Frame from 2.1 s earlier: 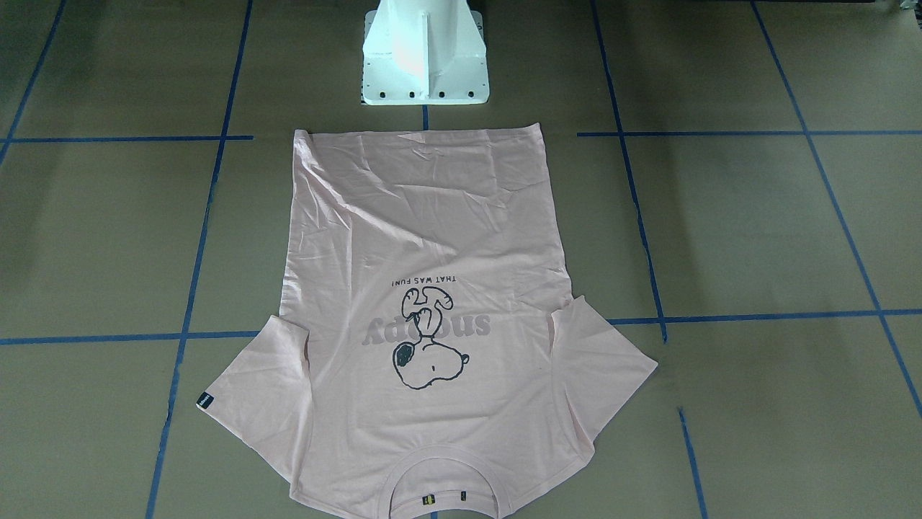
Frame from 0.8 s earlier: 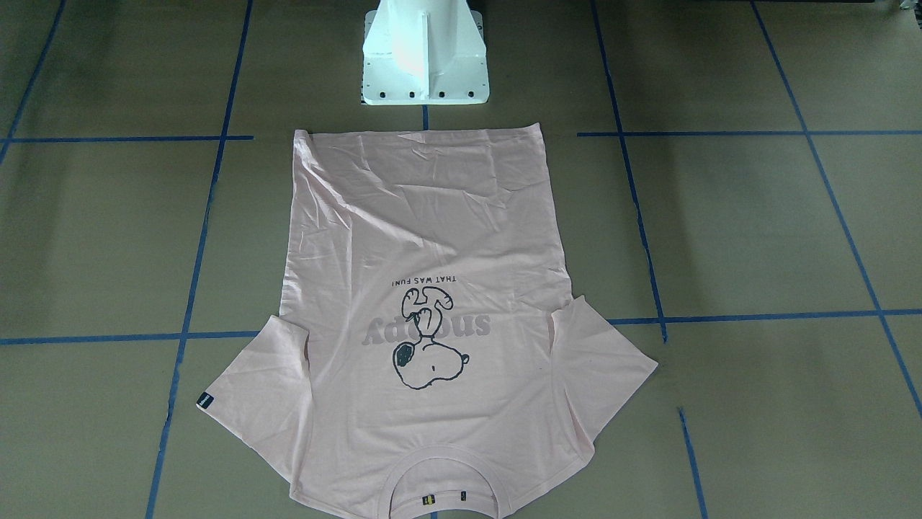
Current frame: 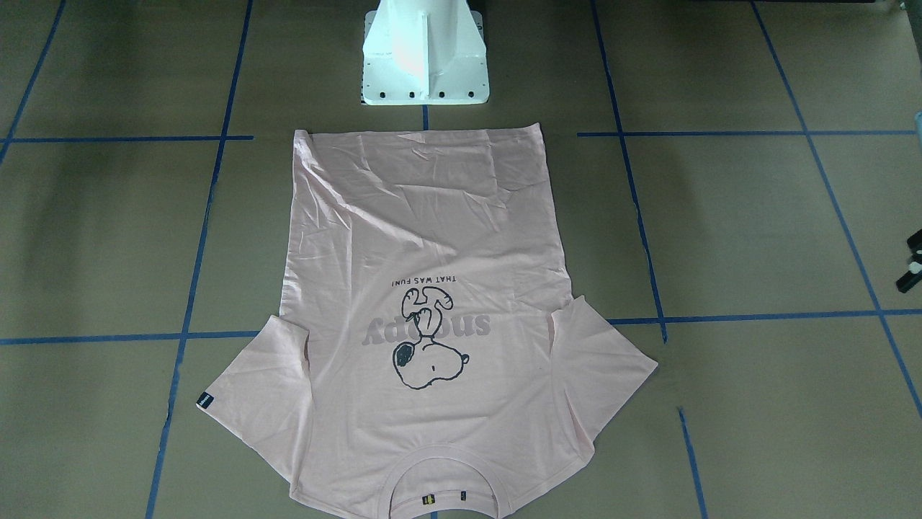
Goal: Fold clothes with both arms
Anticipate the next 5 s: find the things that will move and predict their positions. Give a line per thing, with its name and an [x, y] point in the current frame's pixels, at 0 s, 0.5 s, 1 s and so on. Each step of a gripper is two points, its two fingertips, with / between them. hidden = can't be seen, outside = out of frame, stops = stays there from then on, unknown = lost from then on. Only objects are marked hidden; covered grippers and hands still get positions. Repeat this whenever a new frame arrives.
robot's left gripper: outside/[906, 290] [850, 328]/[791, 289] [842, 328]/[783, 289] [840, 328]/[781, 289] [839, 328]/[781, 289] [839, 328]/[781, 289] [839, 328]/[781, 289] [839, 328]/[780, 289] [840, 328]/[781, 289] [838, 330]/[779, 292] [770, 345]/[716, 320]
robot's right gripper: outside [40, 352]/outside [170, 398]/[118, 403] [214, 400]/[175, 402] [221, 402]/[187, 403] [221, 402]/[190, 402] [215, 403]/[205, 404] [245, 401]/[244, 401] [317, 386]/[315, 386] [363, 385]/[327, 381] [302, 405]/[234, 409]

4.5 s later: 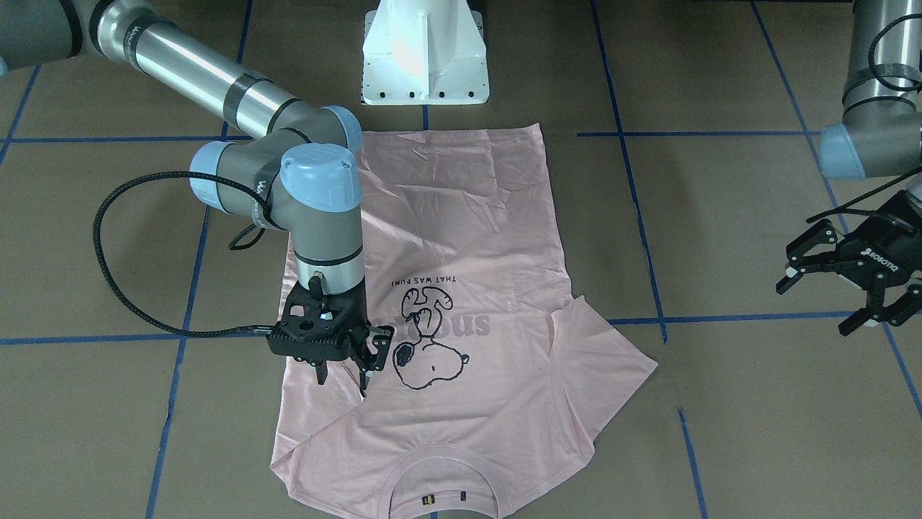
robot's left gripper: [837, 331]/[778, 293] [764, 345]/[711, 321] [677, 352]/[644, 347] [664, 363]/[638, 362] [660, 363]/[634, 363] [656, 365]/[636, 364] [638, 363]/[637, 363] [601, 354]/[601, 354] [534, 354]/[533, 354] [537, 347]/[495, 349] [553, 269]/[495, 259]
robot's right gripper: [363, 386]/[326, 382] [295, 407]/[226, 411] [176, 402]/[107, 421] [165, 399]/[98, 418] [164, 399]/[97, 418] [164, 399]/[96, 418] [164, 399]/[97, 418] [163, 399]/[96, 419] [164, 400]/[97, 419] [168, 398]/[102, 416] [242, 321]/[182, 329]

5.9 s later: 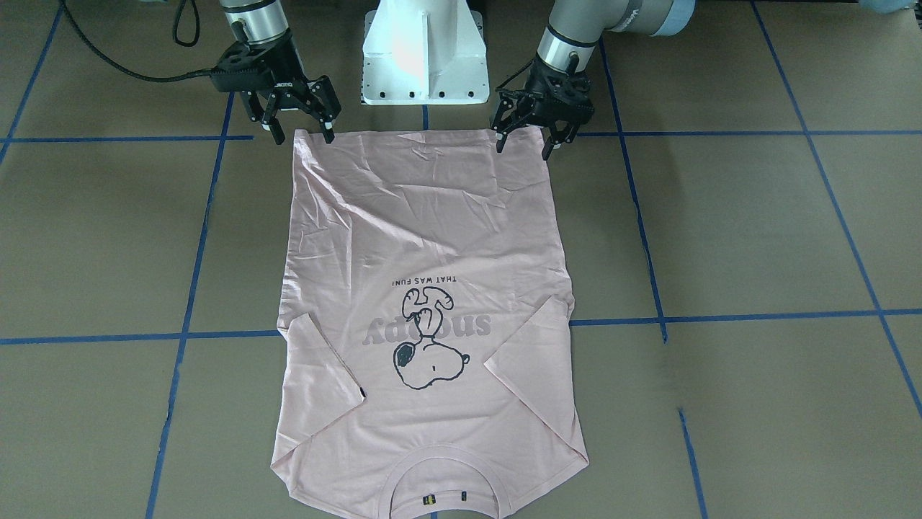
pink Snoopy T-shirt: [428, 327] [428, 327] [428, 327] [428, 327] [428, 327] [428, 327] [428, 327] [428, 327] [428, 327] [428, 323] [427, 303]
robot's left gripper: [543, 159]/[499, 151] [553, 145]/[521, 144] [545, 138]/[522, 137] [543, 137]/[524, 137] [534, 137]/[533, 137] [532, 136]/[531, 136] [528, 135]/[528, 135] [527, 135]/[527, 135] [526, 134]/[526, 134] [525, 133]/[525, 133] [522, 115]/[521, 115]
robot's right gripper: [331, 142]/[284, 144] [331, 134]/[288, 137] [331, 134]/[287, 137] [331, 134]/[287, 137] [331, 135]/[287, 137] [332, 139]/[293, 139] [322, 138]/[290, 136] [315, 138]/[286, 135] [312, 141]/[289, 139] [304, 141]/[302, 141] [305, 131]/[305, 131]

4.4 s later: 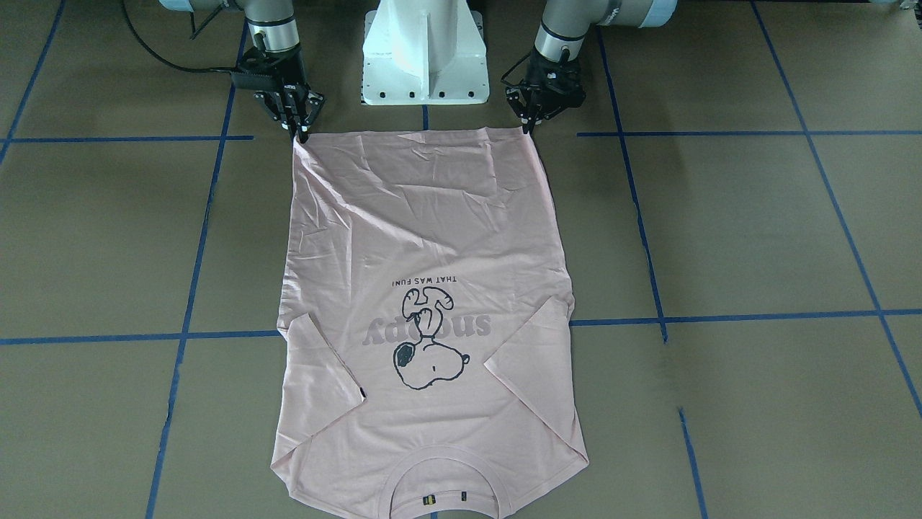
pink Snoopy T-shirt: [428, 327] [427, 308] [426, 290] [426, 296] [426, 303] [427, 309] [431, 315] stops
robot's left gripper: [526, 133]/[525, 133] [522, 123]/[522, 123] [522, 64]/[521, 64] [523, 28]/[522, 28] [543, 113]/[543, 113] [558, 197]/[558, 197] [576, 272]/[575, 272] [626, 365]/[603, 364] [660, 364]/[600, 356] [626, 295]/[572, 283] [581, 232]/[544, 226]
robot's right gripper: [310, 141]/[295, 139] [305, 137]/[304, 137] [295, 80]/[294, 80] [289, 28]/[288, 28] [307, 102]/[306, 102] [288, 216]/[287, 216] [283, 296]/[283, 296] [265, 407]/[253, 404] [281, 417]/[222, 409] [281, 380]/[219, 377] [277, 374]/[214, 371]

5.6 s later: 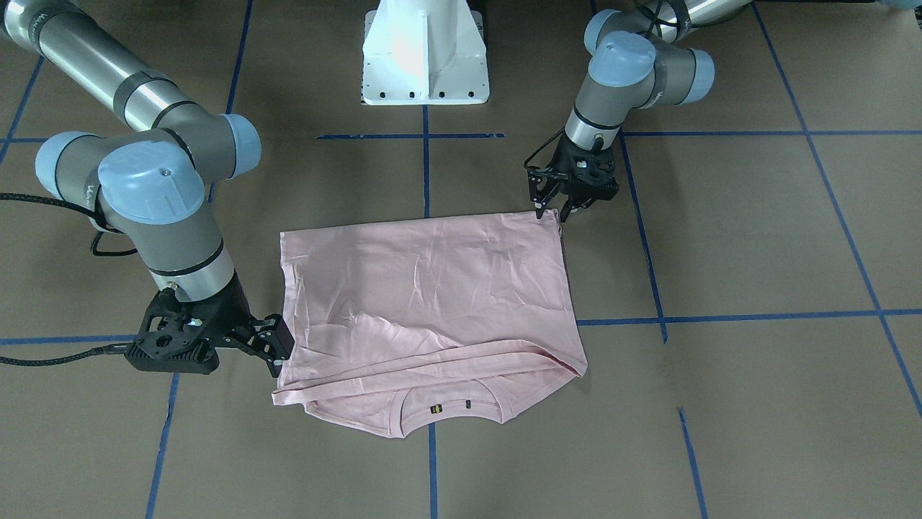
pink Snoopy T-shirt: [429, 317] [429, 317] [430, 317] [433, 318] [445, 323] [497, 353] [549, 382] stops
robot's left gripper: [561, 220]/[538, 217] [560, 221]/[540, 218] [558, 220]/[540, 217] [548, 217]/[548, 217] [589, 241]/[589, 241] [683, 362]/[683, 361] [722, 465]/[721, 465] [746, 445]/[701, 435] [748, 429]/[683, 413] stops
robot's right gripper: [277, 373]/[214, 370] [275, 373]/[213, 370] [273, 372]/[211, 369] [272, 372]/[210, 369] [273, 372]/[211, 369] [273, 371]/[211, 369] [277, 370]/[215, 368] [330, 356]/[272, 353] [410, 333]/[365, 329] [439, 315]/[405, 311] [441, 306]/[419, 303]

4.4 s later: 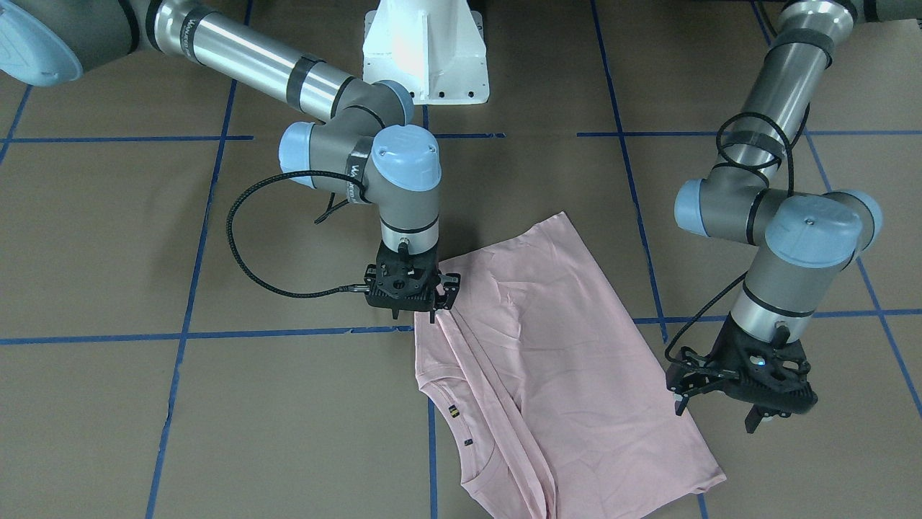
pink Snoopy T-shirt: [552, 383] [552, 383] [550, 383] [534, 372] [517, 361] [498, 347] [451, 300] [434, 282] stops
robot's left gripper: [745, 428]/[680, 411] [745, 427]/[680, 410] [741, 425]/[677, 409] [736, 423]/[673, 407] [734, 422]/[670, 406] [721, 417]/[658, 401] [686, 393]/[625, 378] [589, 273]/[538, 260] [526, 175]/[481, 168] [517, 158]/[488, 156] [515, 150]/[488, 148]
robot's right gripper: [434, 319]/[398, 315] [443, 307]/[419, 304] [437, 306]/[415, 304] [433, 306]/[414, 304] [420, 300]/[418, 300] [379, 258]/[378, 258] [359, 190]/[358, 190] [354, 168]/[353, 168] stops

